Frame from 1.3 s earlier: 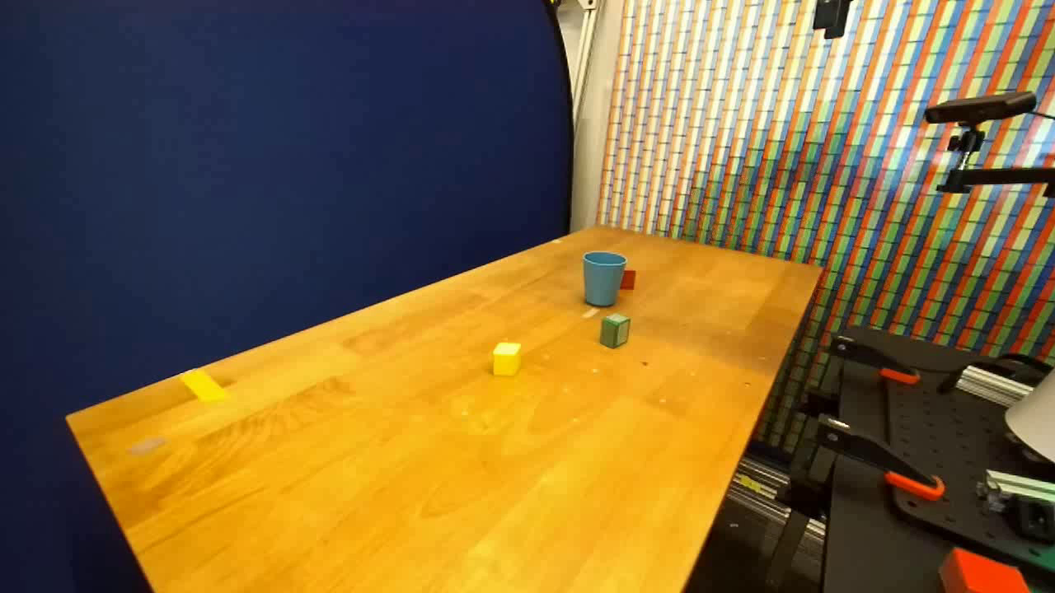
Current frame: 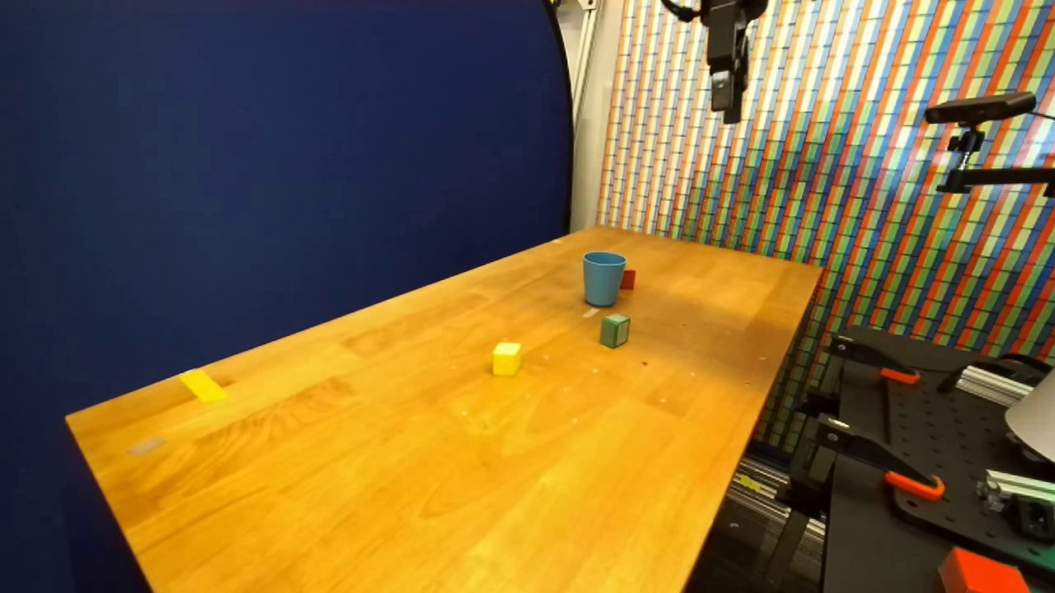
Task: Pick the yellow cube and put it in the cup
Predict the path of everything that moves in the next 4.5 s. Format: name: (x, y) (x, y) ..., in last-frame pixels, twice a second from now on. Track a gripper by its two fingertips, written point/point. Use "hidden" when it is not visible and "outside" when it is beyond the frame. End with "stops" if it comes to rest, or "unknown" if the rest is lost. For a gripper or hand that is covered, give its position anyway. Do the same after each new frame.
yellow cube: (506, 359) (506, 359) (506, 359) (506, 359) (509, 337) (514, 295) (539, 237) (574, 219) (592, 239) hidden
gripper: (734, 122)/(724, 111) (636, 221)/(634, 219) (559, 296)/(552, 312) (523, 325)/(517, 348) (511, 345)/(507, 368) (505, 324)/(501, 334) (541, 226)/(531, 229) (584, 216)/(571, 217) (599, 245)/(584, 245) (617, 256)/(596, 255)

